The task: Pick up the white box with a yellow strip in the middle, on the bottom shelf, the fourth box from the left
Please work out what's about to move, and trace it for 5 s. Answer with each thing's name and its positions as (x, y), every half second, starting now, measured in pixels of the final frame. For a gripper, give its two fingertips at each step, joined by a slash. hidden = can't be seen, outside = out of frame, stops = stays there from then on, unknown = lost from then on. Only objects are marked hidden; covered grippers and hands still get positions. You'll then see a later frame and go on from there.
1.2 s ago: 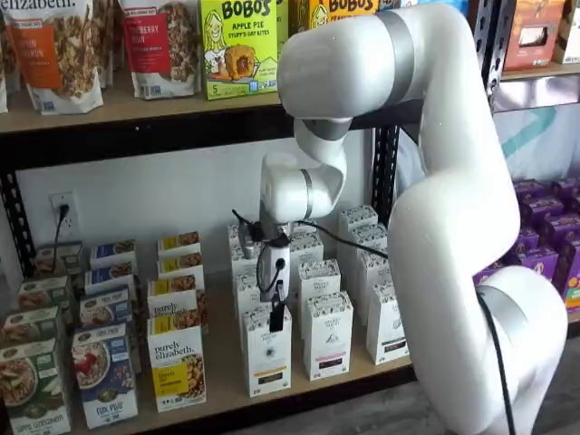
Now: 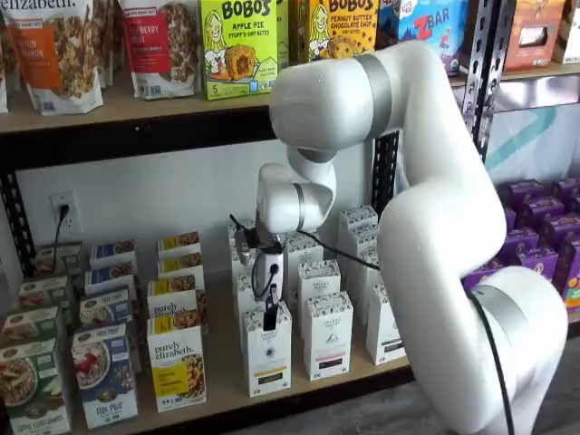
gripper: (270, 325)/(261, 299) (270, 325)/(262, 300) (273, 328)/(265, 303) (274, 333)/(266, 308) (274, 335)/(266, 310) (273, 339)/(265, 313) (272, 338)/(265, 317) (271, 337)/(265, 317) (271, 336)/(266, 319) (271, 336)/(266, 321) (273, 341)/(268, 325)

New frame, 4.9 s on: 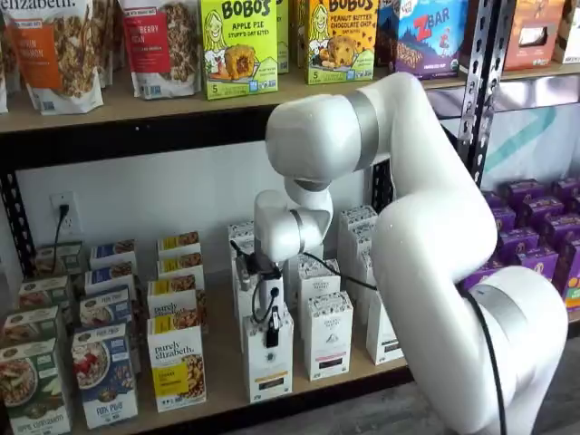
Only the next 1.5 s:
white box with yellow strip: (269, 355) (272, 365) (278, 371) (285, 371)
gripper: (272, 340)/(268, 324) (276, 349)/(271, 332) (283, 354)/(277, 336) (292, 347)/(286, 328)

